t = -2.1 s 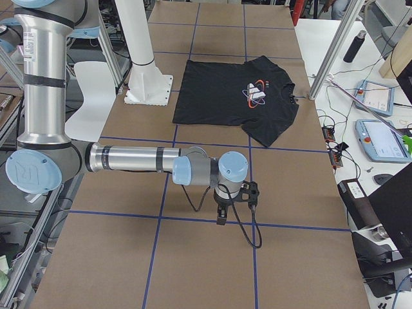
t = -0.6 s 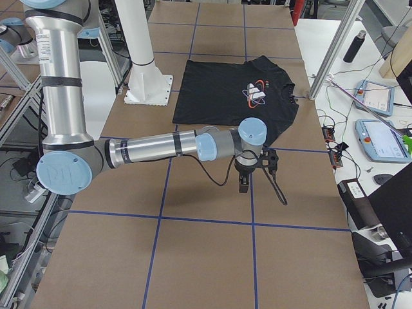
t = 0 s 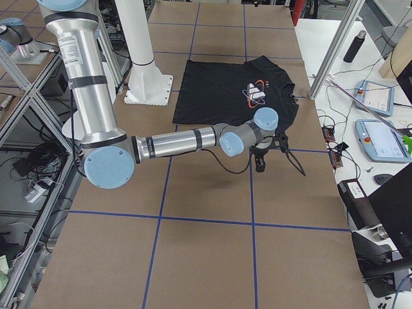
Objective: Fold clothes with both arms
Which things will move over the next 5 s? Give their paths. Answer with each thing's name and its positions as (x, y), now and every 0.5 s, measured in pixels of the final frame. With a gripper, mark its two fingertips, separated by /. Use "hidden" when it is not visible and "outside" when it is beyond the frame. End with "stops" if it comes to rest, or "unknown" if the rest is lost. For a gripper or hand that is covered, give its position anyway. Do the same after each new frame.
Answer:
robot's left gripper: (259, 2)/(256, 7) (264, 8)/(261, 13) (264, 13)/(262, 17) stops
robot's right gripper: (254, 152)/(258, 170) (266, 134)/(270, 149) (265, 135)/(268, 149) (264, 138)/(267, 150) (266, 138)/(268, 149) (265, 140)/(267, 150) (266, 142)/(267, 149) (266, 144)/(266, 148) (266, 145)/(266, 147) (266, 139)/(266, 139) (264, 116)/(264, 116)

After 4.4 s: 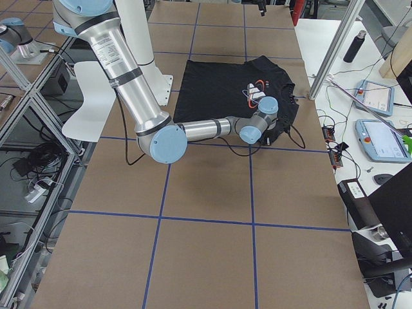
robot's left gripper: (265, 13)/(263, 17) (264, 13)/(262, 17) (264, 13)/(262, 17) (264, 13)/(262, 17) (264, 13)/(262, 17) (264, 13)/(262, 17) (264, 13)/(262, 17) (266, 21)/(265, 25) (265, 41)/(265, 45) (266, 50)/(266, 54) (264, 56)/(265, 60)
robot's right gripper: (266, 141)/(266, 142) (264, 121)/(264, 121) (267, 102)/(267, 102) (273, 100)/(273, 101) (276, 101)/(276, 101) (273, 99)/(273, 100) (274, 95)/(274, 99) (276, 84)/(276, 96) (272, 93)/(272, 107) stops

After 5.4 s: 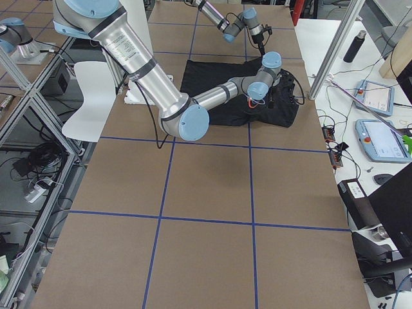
robot's left gripper: (264, 56)/(265, 60) (265, 58)/(265, 59) (266, 58)/(266, 58) (264, 58)/(264, 58) (269, 68)/(269, 68) (272, 74)/(272, 74) (273, 77)/(273, 77) (275, 78)/(275, 78) (273, 78)/(276, 78) (260, 74)/(268, 73) (246, 60)/(252, 60)
robot's right gripper: (271, 94)/(271, 107) (271, 94)/(270, 108) (270, 95)/(270, 108) (270, 96)/(270, 110) (270, 96)/(270, 110) (270, 98)/(270, 111) (270, 99)/(269, 113) (269, 99)/(269, 113) (269, 99)/(268, 113) (258, 100)/(257, 114) (234, 100)/(232, 115)

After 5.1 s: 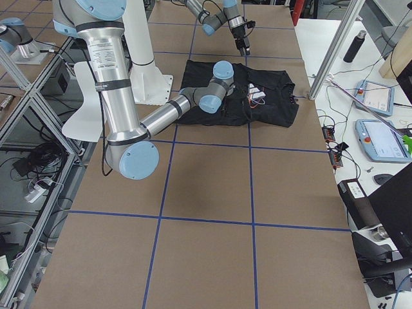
robot's left gripper: (243, 56)/(248, 56) (232, 43)/(235, 42) (231, 41)/(234, 40) (231, 41)/(234, 40) (231, 42)/(233, 41) (231, 42)/(233, 41) (231, 42)/(233, 41) (215, 44)/(217, 45) (199, 53)/(200, 55) (190, 57)/(192, 60) (189, 58)/(191, 62)
robot's right gripper: (229, 100)/(225, 115) (198, 102)/(195, 117) (181, 108)/(178, 121) (176, 113)/(174, 124) (177, 117)/(175, 125) (176, 120)/(175, 122) (175, 115)/(175, 116) (175, 107)/(175, 107) (176, 100)/(176, 100) stops

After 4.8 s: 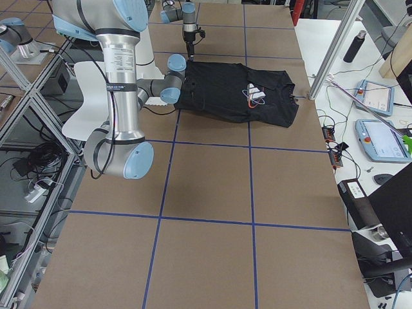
black printed t-shirt: (236, 93) (236, 93) (236, 93) (236, 93) (236, 93) (236, 93) (236, 92) (233, 92) (225, 93) (219, 93) (215, 92)
robot's left gripper: (190, 58)/(192, 61) (189, 59)/(191, 63) (188, 60)/(190, 63) (187, 60)/(189, 64) (188, 61)/(189, 64) (188, 62)/(189, 64) (188, 63)/(188, 63) (187, 59)/(187, 59) (175, 52)/(175, 52) (159, 45)/(159, 45) (163, 40)/(163, 40)
robot's right gripper: (176, 97)/(176, 98) (176, 97)/(176, 97) (176, 96)/(176, 97) (176, 97)/(176, 97) (176, 97)/(176, 97) (176, 96)/(176, 97) (176, 96)/(176, 97) (173, 94)/(173, 94) (161, 89)/(161, 89) (153, 85)/(153, 86) (162, 87)/(162, 87)

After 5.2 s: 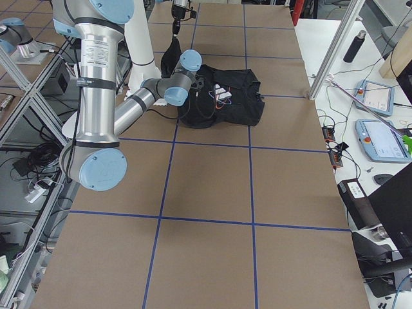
black printed t-shirt: (214, 92) (219, 93) (225, 94) (228, 94) (228, 94) (229, 94) (230, 93) (231, 93) stops
robot's left gripper: (174, 42)/(174, 42) (198, 42)/(198, 42) (214, 43)/(214, 43) (220, 46)/(220, 46) (223, 47)/(223, 47) (229, 51)/(229, 51) (235, 49)/(235, 49) (240, 51)/(240, 51) (246, 56)/(246, 56) (248, 55)/(248, 55) (249, 54)/(249, 54)
robot's right gripper: (173, 89)/(173, 90) (196, 97)/(195, 97) (219, 104)/(219, 105) (234, 109)/(234, 109) (236, 110)/(236, 110) (239, 105)/(239, 105) (247, 106)/(246, 106) (252, 111)/(252, 111) (255, 114)/(255, 114) (256, 119)/(256, 120) (258, 117)/(258, 118)

